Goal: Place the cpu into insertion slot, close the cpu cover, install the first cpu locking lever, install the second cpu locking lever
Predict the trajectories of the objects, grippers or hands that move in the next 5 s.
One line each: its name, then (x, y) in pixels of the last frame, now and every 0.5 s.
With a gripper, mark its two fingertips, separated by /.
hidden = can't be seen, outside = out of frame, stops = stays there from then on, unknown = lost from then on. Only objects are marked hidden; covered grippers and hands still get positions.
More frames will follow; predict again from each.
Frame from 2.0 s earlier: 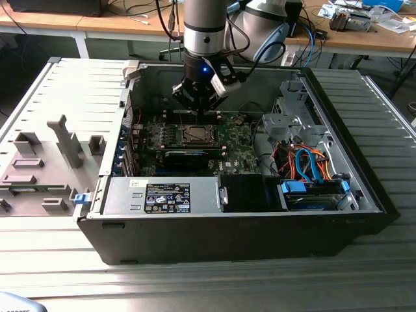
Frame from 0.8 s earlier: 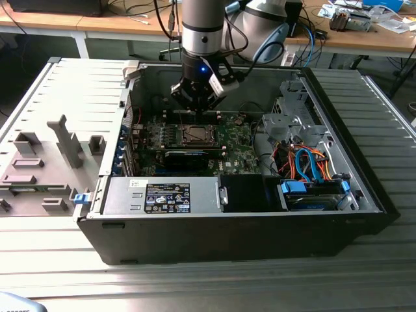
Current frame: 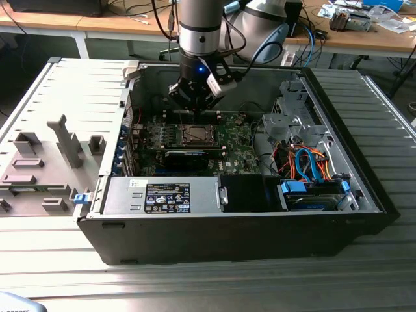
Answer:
gripper: (197, 124)/(197, 124) (196, 124)/(195, 124) (195, 124)/(195, 124) (194, 124)/(193, 124) (193, 124)/(192, 124) (191, 124)/(191, 124) (190, 124)/(190, 124) (189, 124)/(189, 124) stops

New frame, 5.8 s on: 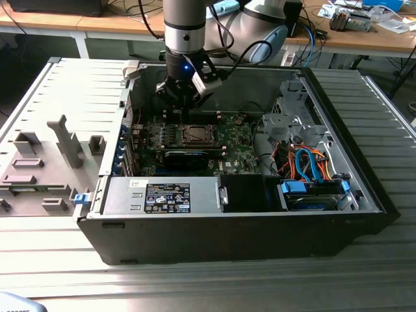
gripper: (185, 122)/(185, 122) (183, 121)/(183, 121) (180, 121)/(180, 121) (174, 120)/(174, 120) (174, 118)/(174, 118) (174, 116)/(174, 116) (172, 114)/(172, 114) (171, 112)/(171, 112) (170, 110)/(170, 110) stops

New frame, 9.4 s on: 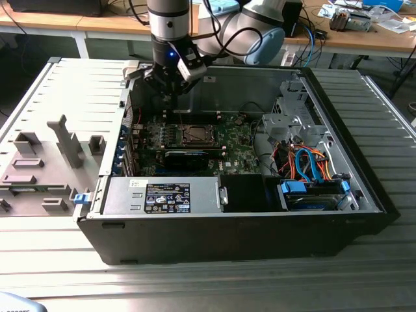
thin metal CPU locking lever: (181, 119) (181, 119) (181, 118) (182, 118) (182, 117) (183, 117) (186, 117) (190, 117) (194, 118) stops
gripper: (175, 108)/(174, 108) (176, 108)/(176, 108) (177, 108)/(177, 108) (178, 108)/(178, 108) (179, 108)/(179, 108) (180, 108)/(179, 108) (181, 108)/(180, 108) stops

